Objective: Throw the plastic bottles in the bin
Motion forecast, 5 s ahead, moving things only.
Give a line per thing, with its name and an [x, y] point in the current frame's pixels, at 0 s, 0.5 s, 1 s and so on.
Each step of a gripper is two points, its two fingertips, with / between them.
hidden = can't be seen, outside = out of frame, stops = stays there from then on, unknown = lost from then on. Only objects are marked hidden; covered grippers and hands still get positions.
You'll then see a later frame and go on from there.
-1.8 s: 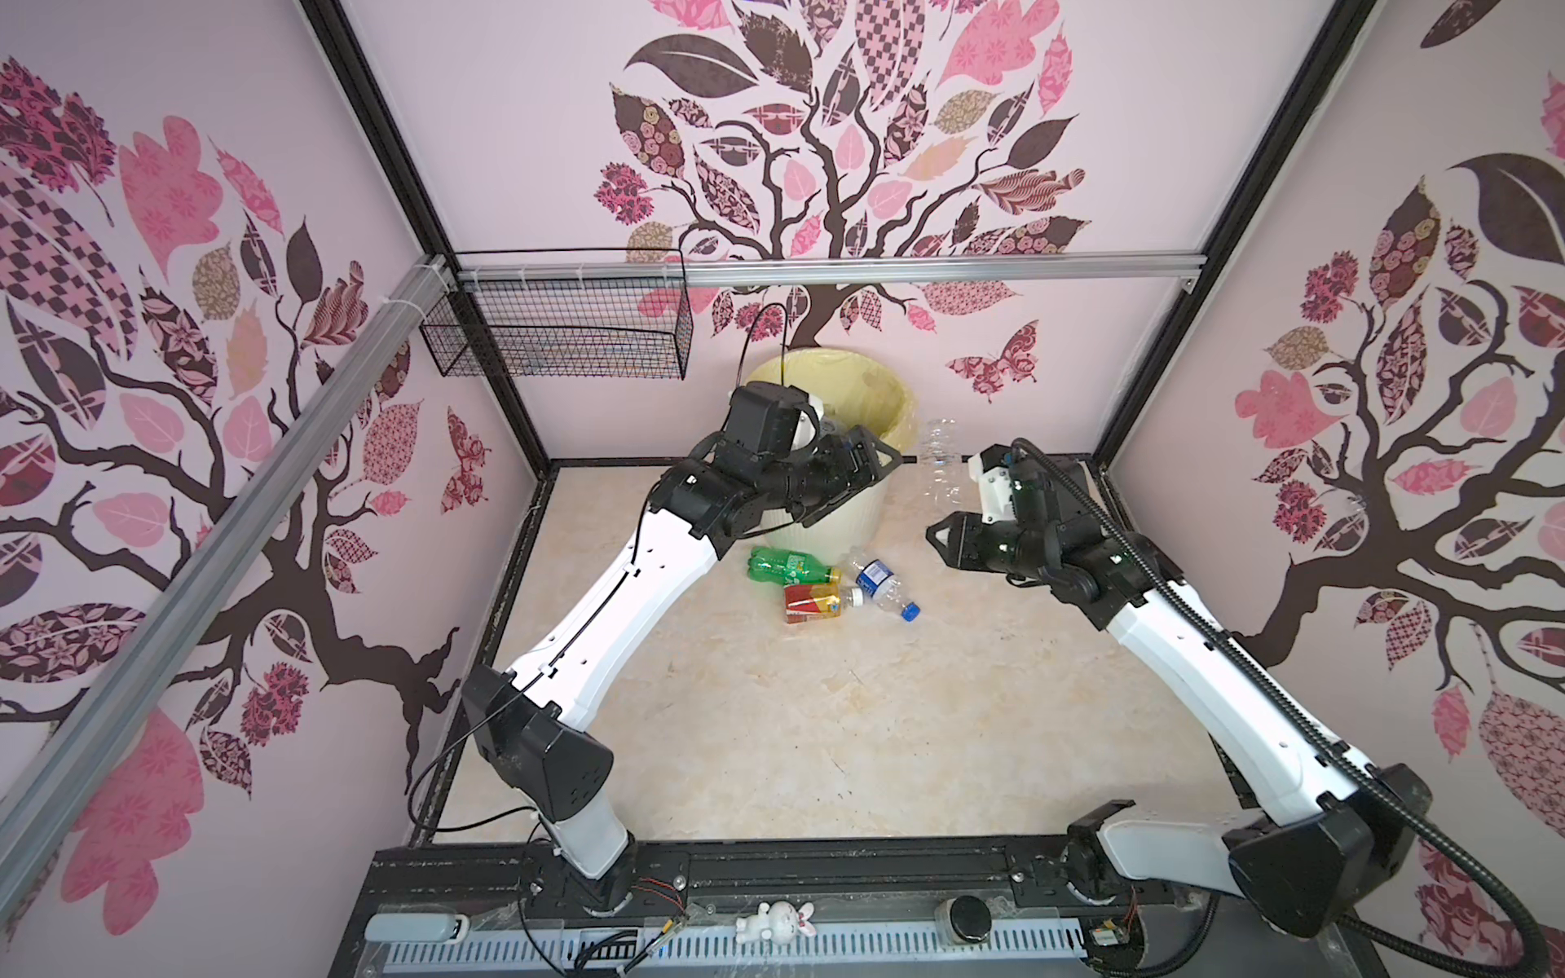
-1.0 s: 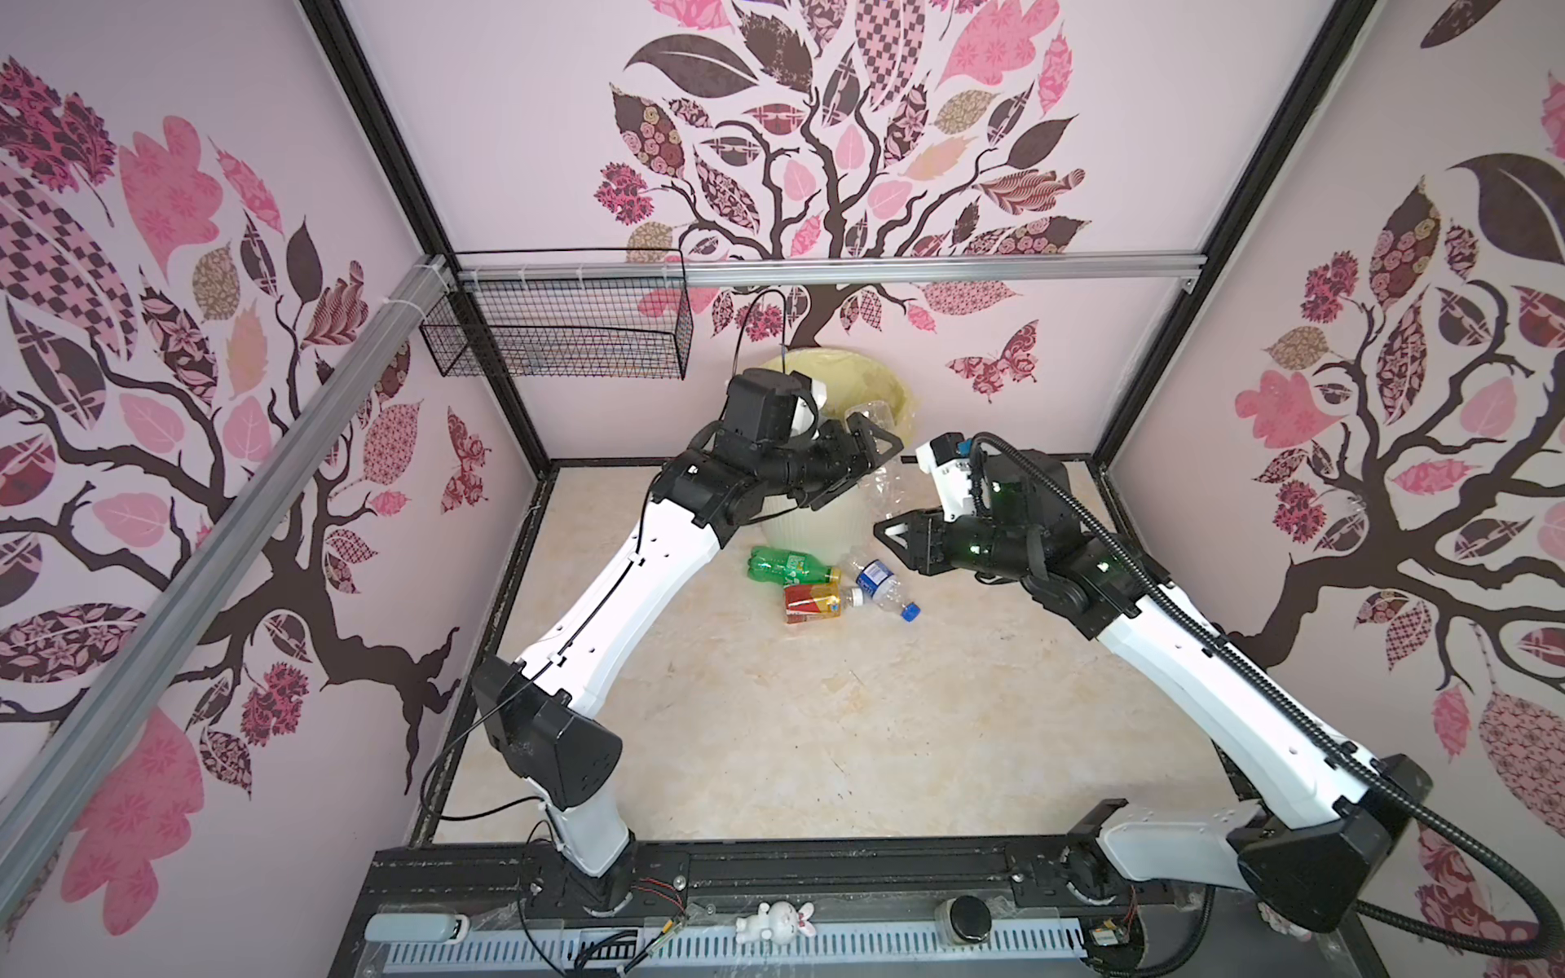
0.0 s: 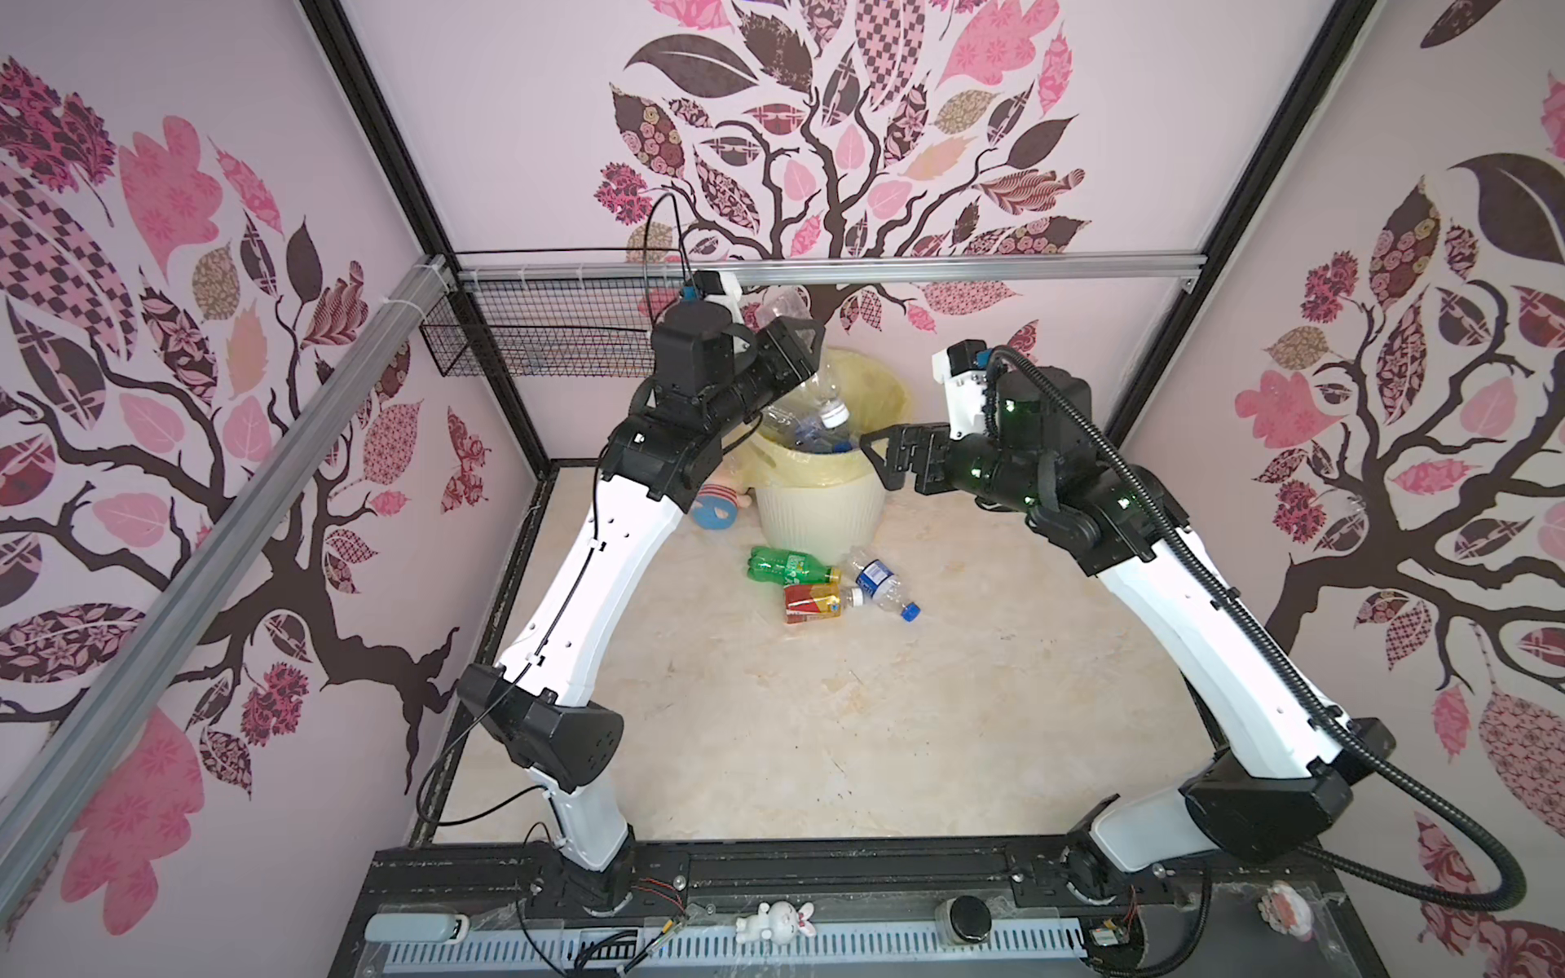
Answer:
clear bottle with white cap: [802, 355] [753, 259] [807, 382] [818, 429] stops
orange bottle with red label: [819, 601] [819, 601] [819, 601] [819, 601] [819, 601] [819, 601] [819, 601] [821, 602] [826, 606] hidden [888, 639]
robot's left gripper: [792, 346]/[819, 326] [745, 257]/[778, 237] [790, 395]/[834, 361] [779, 351]/[824, 312] [764, 408]/[810, 370] [747, 507]/[790, 471] [760, 596]/[807, 565] [764, 594]/[818, 590] [802, 602]/[855, 604] [848, 645]/[903, 657] [828, 612]/[884, 624]
robot's right gripper: [861, 441]/[920, 435] [877, 425]/[940, 425] [886, 447]/[947, 448] [879, 452]/[937, 457] [879, 505]/[935, 510] [890, 581]/[945, 587] [889, 589]/[944, 598] [902, 595]/[958, 605] [908, 599]/[965, 610] [915, 604]/[972, 616] [932, 591]/[989, 607]

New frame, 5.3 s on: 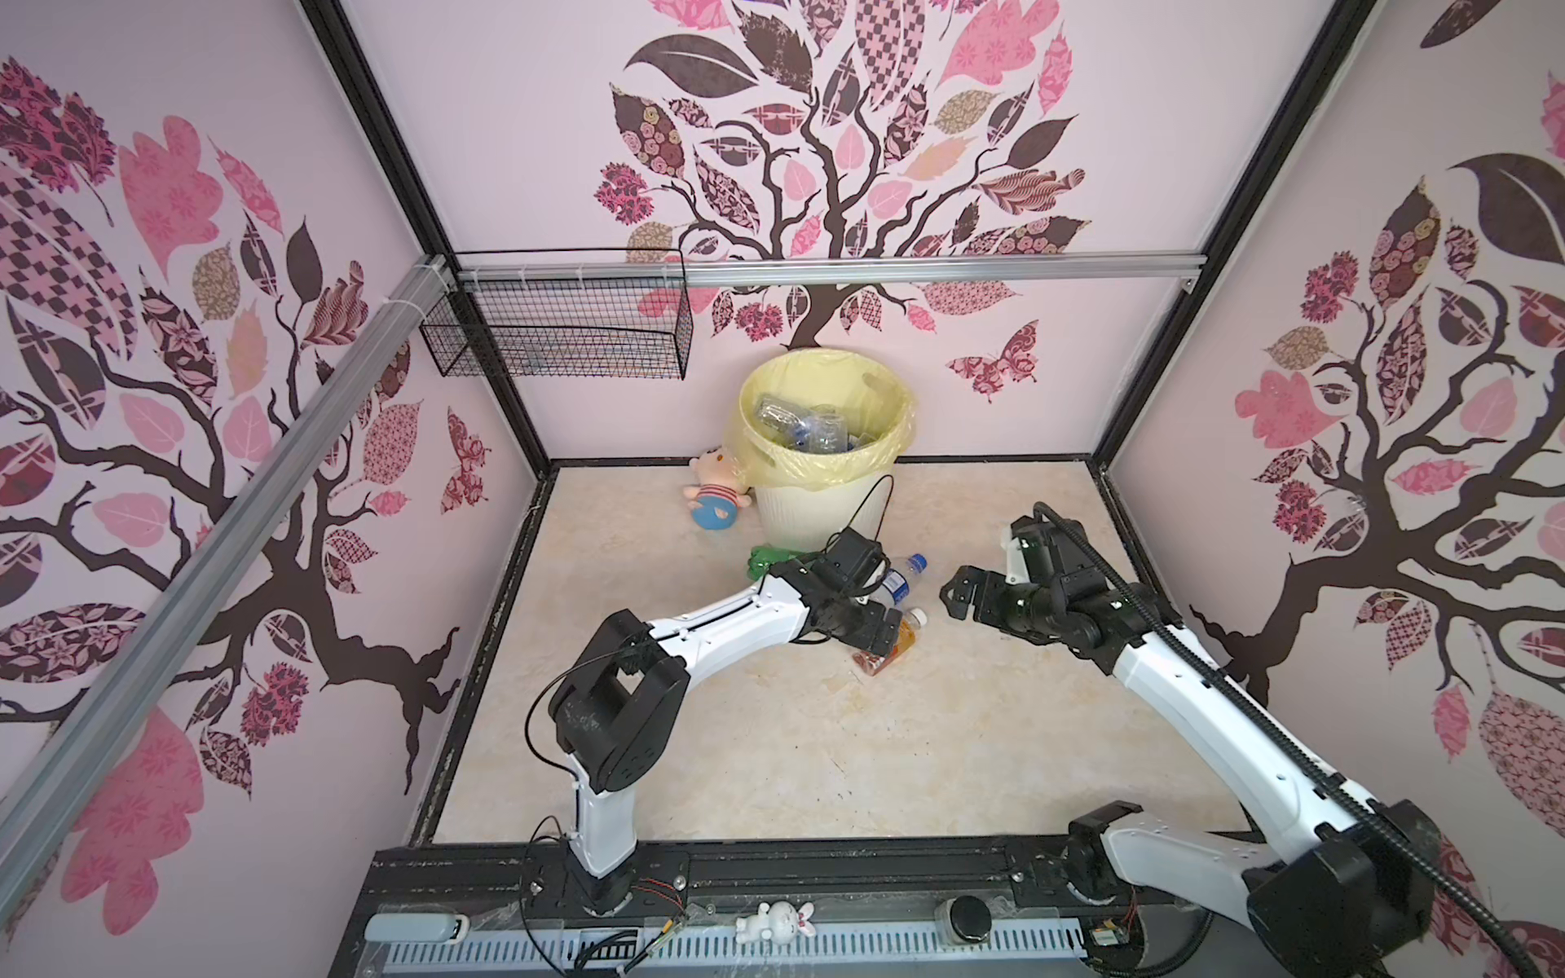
orange bottle with red label: [888, 641] [888, 641] [888, 641] [880, 650] [871, 658] [881, 610] [893, 567] [897, 552] [899, 554] [907, 535] [929, 415]
robot's left gripper: [841, 620]/[895, 639] [854, 633]/[901, 659] [861, 643]/[891, 660] [849, 657]/[884, 678] [841, 672]/[869, 688] [852, 631]/[884, 641] [878, 583]/[911, 591] [874, 588]/[907, 596] [872, 587]/[907, 596] [829, 565]/[886, 573] [789, 483]/[860, 483]
robot's right gripper: [942, 593]/[998, 612] [950, 599]/[1005, 622] [946, 607]/[1000, 632] [943, 602]/[994, 628] [943, 601]/[994, 628] [927, 551]/[970, 580] [907, 526]/[942, 549] [890, 531]/[918, 551] [877, 538]/[898, 555] [890, 519]/[912, 534] [912, 393]/[941, 403]

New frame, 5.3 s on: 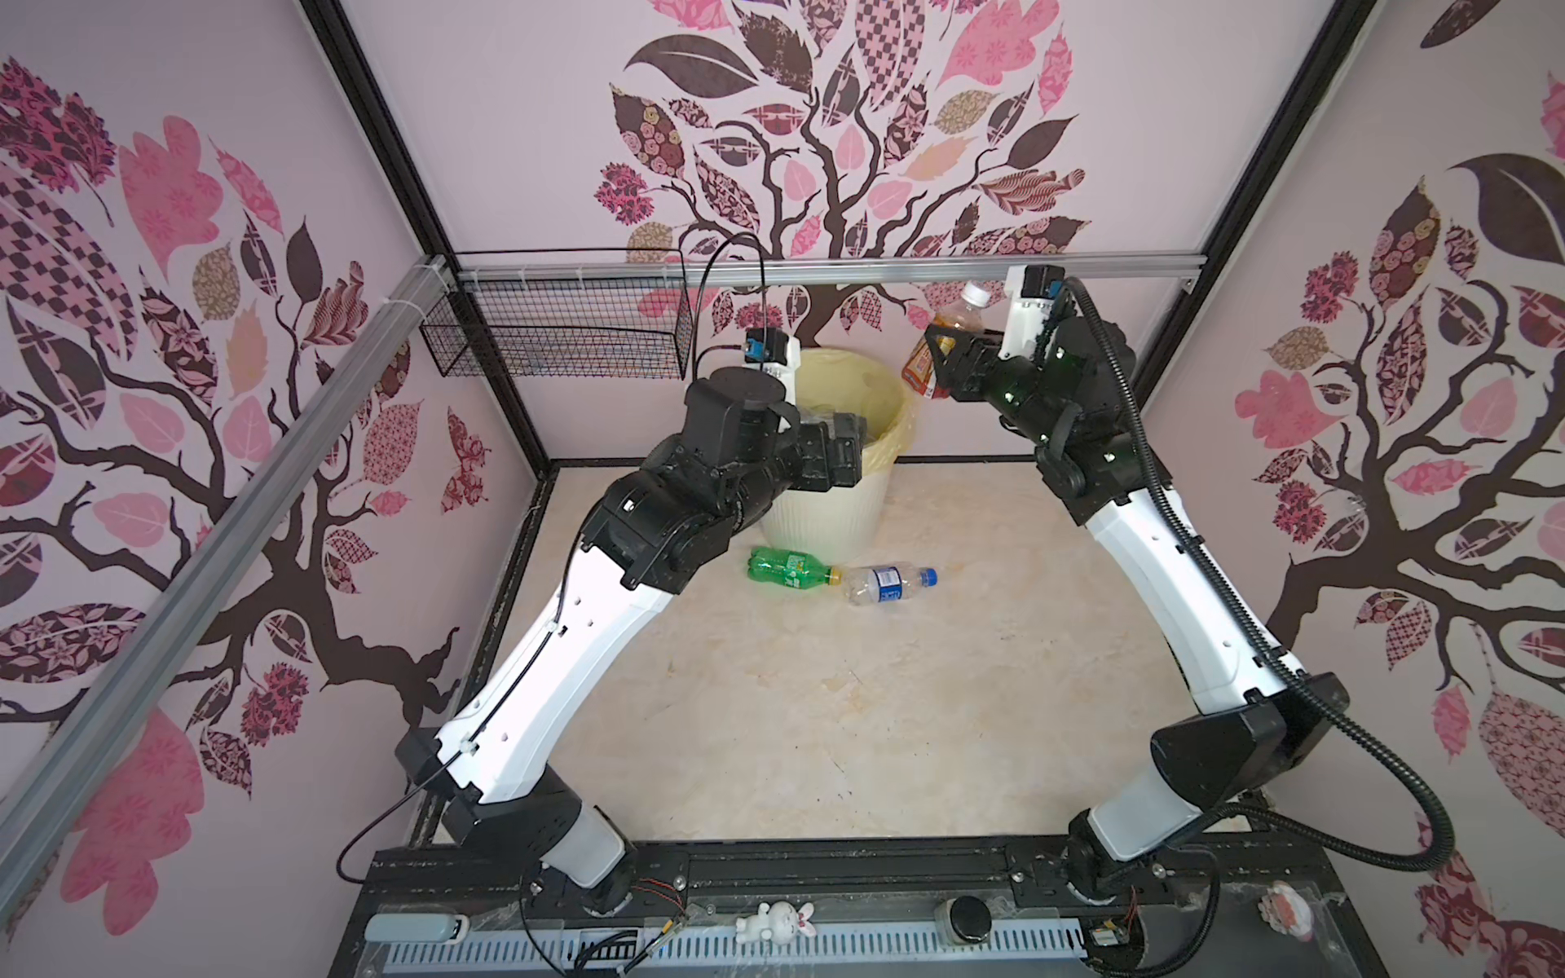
orange bottle with red label: [942, 342] [963, 237] [869, 353] [839, 385] [824, 391] stops
robot's left gripper: [787, 422]/[863, 424] [784, 384]/[865, 392] [777, 389]/[856, 395] [768, 405]/[847, 411] [766, 416]/[844, 418] [764, 466]/[835, 455] [733, 561]/[781, 522] [729, 602]/[754, 551] [749, 602]/[767, 553] [761, 587]/[775, 543] [769, 583]/[778, 553]
robot's right gripper: [928, 329]/[961, 330] [967, 185]/[1011, 180] [861, 326]/[917, 326] [865, 317]/[924, 319] [875, 320]/[935, 323] [892, 386]/[951, 393] [898, 477]/[955, 483] [852, 541]/[908, 539] [842, 585]/[898, 580] stops

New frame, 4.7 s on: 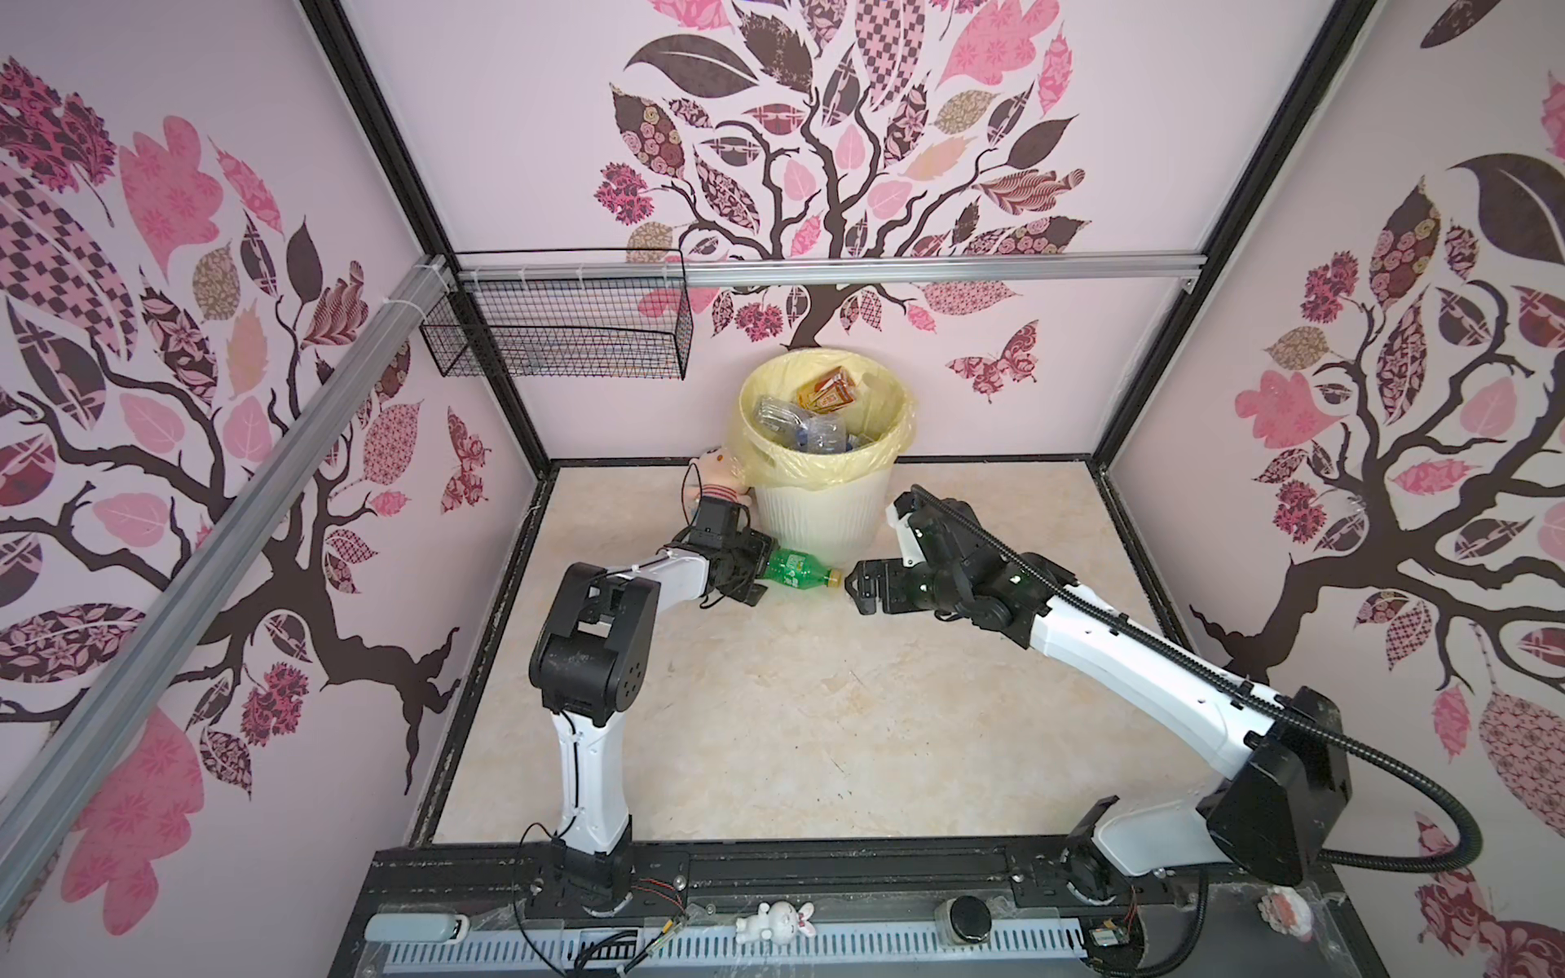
green bottle: [797, 570] [793, 582] [790, 583] [804, 568] [831, 550] [843, 544] [852, 523] [909, 397] [988, 238] [917, 308] [844, 423]
robot's left gripper: [765, 585]/[777, 547] [768, 586]/[778, 558] [756, 589]/[773, 564] [770, 554]/[792, 534] [816, 529]/[836, 511] [821, 532]/[841, 513] [807, 529]/[836, 497] [786, 456]/[820, 411] [771, 461]/[809, 411] [760, 461]/[799, 411] [757, 464]/[797, 415]
robot's right gripper: [846, 584]/[903, 579] [849, 582]/[907, 577] [848, 583]/[904, 578] [834, 573]/[885, 564] [833, 577]/[880, 567] [838, 572]/[868, 566] [842, 570]/[871, 565] [892, 440]/[925, 441] [938, 288]/[976, 296] [888, 280]/[933, 294] [867, 321]/[925, 340]

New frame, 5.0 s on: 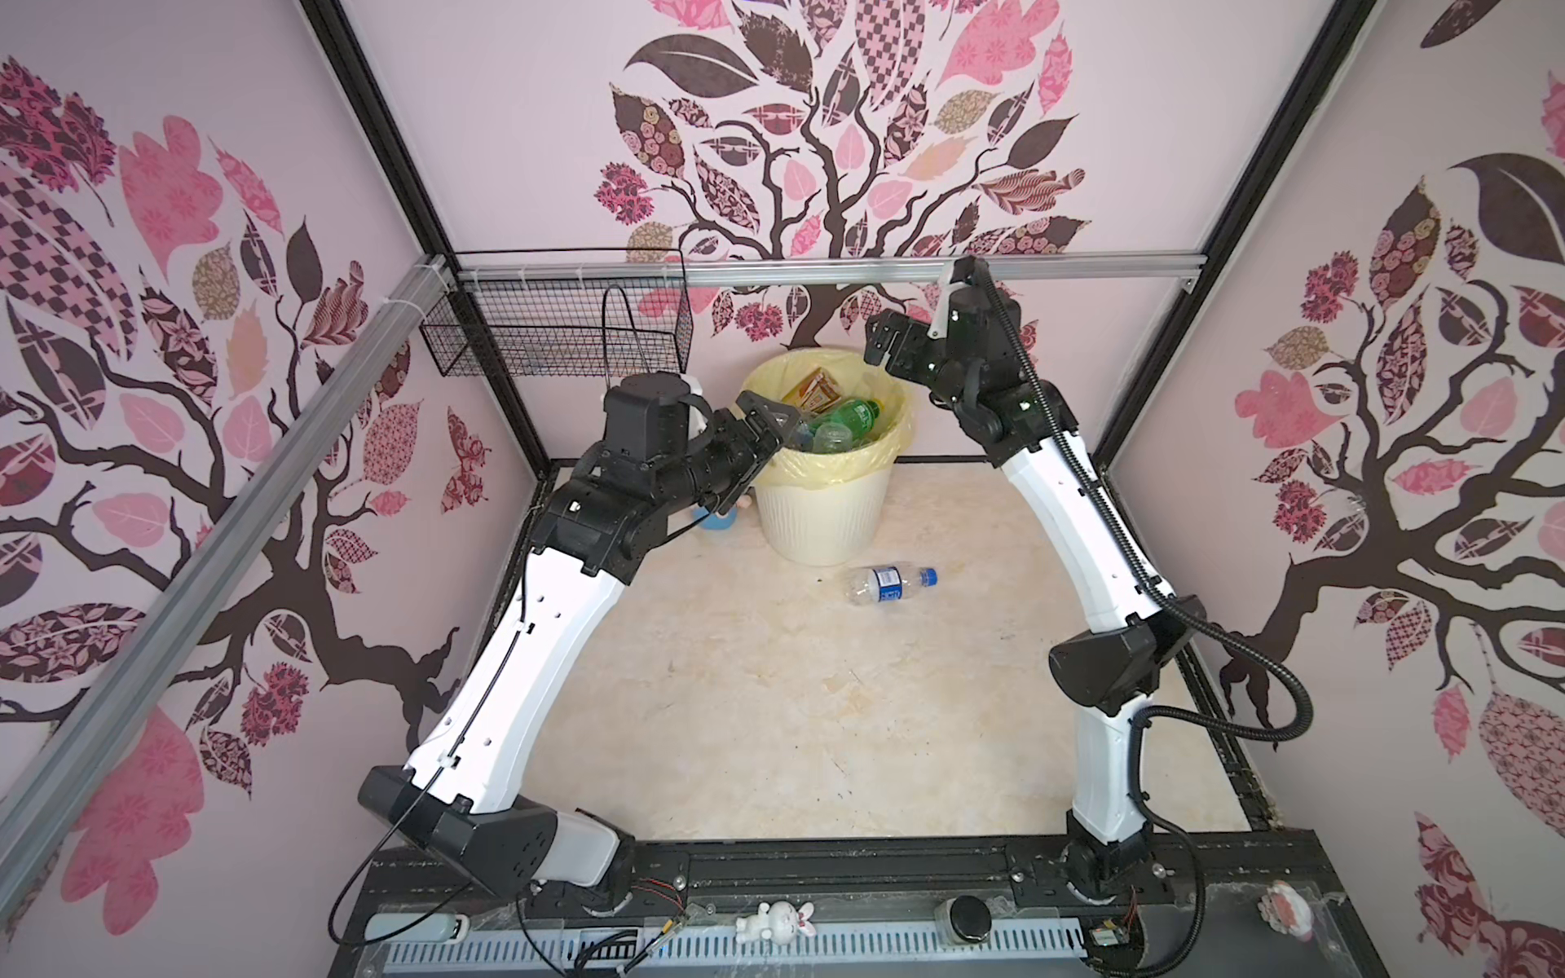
robot's left gripper: [757, 464]/[797, 415] [758, 473]/[798, 424] [768, 495]/[810, 450] [817, 535]/[870, 511] [845, 584]/[902, 581] [845, 560]/[900, 575] [859, 562]/[908, 586] [860, 580]/[901, 601] [858, 611]/[889, 625] [864, 621]/[896, 631] [874, 608]/[906, 612]
robot's right gripper: [867, 321]/[925, 340] [884, 314]/[944, 334] [900, 372]/[963, 388] [943, 450]/[1002, 470] [972, 512]/[1028, 539] [985, 524]/[1037, 559] [985, 529]/[1035, 567] [975, 533]/[1022, 572] [974, 530]/[1021, 571] [969, 532]/[1014, 573] [929, 528]/[969, 564]

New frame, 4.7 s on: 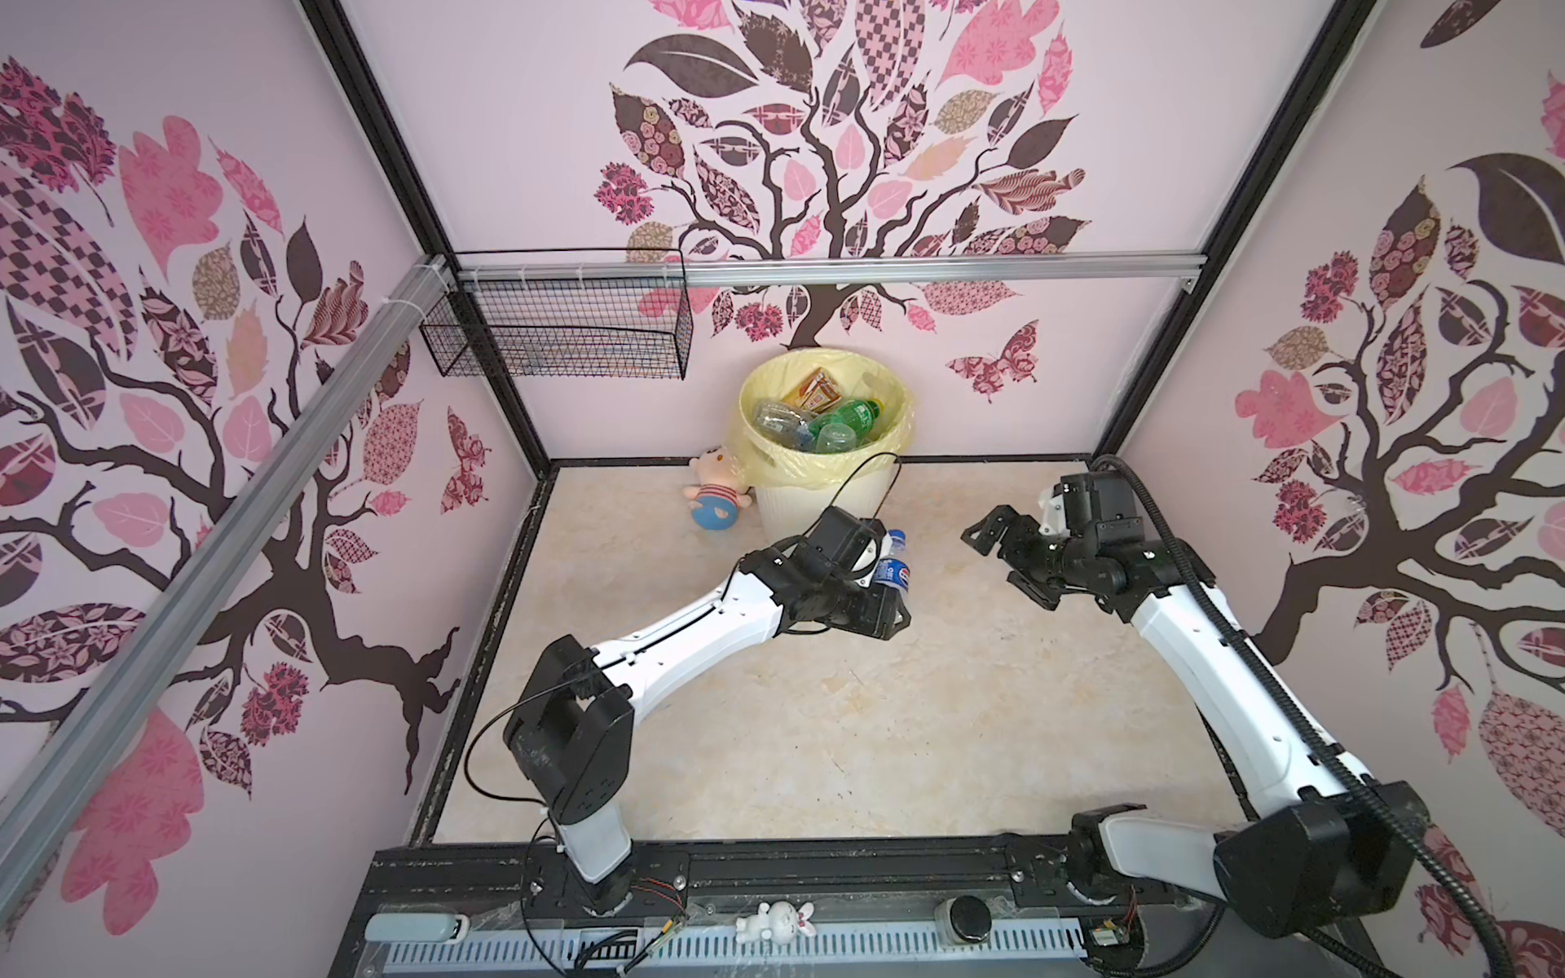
clear bottle with blue label and cap: [890, 579] [878, 540] [871, 535] [866, 529] [875, 496] [908, 364] [938, 252] [827, 382] [797, 423] stops
robot's left gripper: [873, 615]/[905, 622] [867, 587]/[897, 588] [860, 583]/[888, 583] [854, 579]/[883, 581] [829, 574]/[880, 576] [751, 511]/[813, 490] [715, 507]/[774, 475] [709, 514]/[769, 483] [707, 513]/[767, 482] [683, 489]/[742, 454] [542, 580]/[600, 546]
robot's right gripper: [962, 536]/[1006, 576] [908, 524]/[941, 558] [865, 523]/[890, 552] [850, 524]/[866, 544] [856, 497]/[872, 513] [894, 352]/[910, 368] [935, 224]/[952, 242] [802, 347]/[837, 380] [832, 310]/[868, 343] [903, 343]/[947, 372] [1000, 459]/[1058, 482]

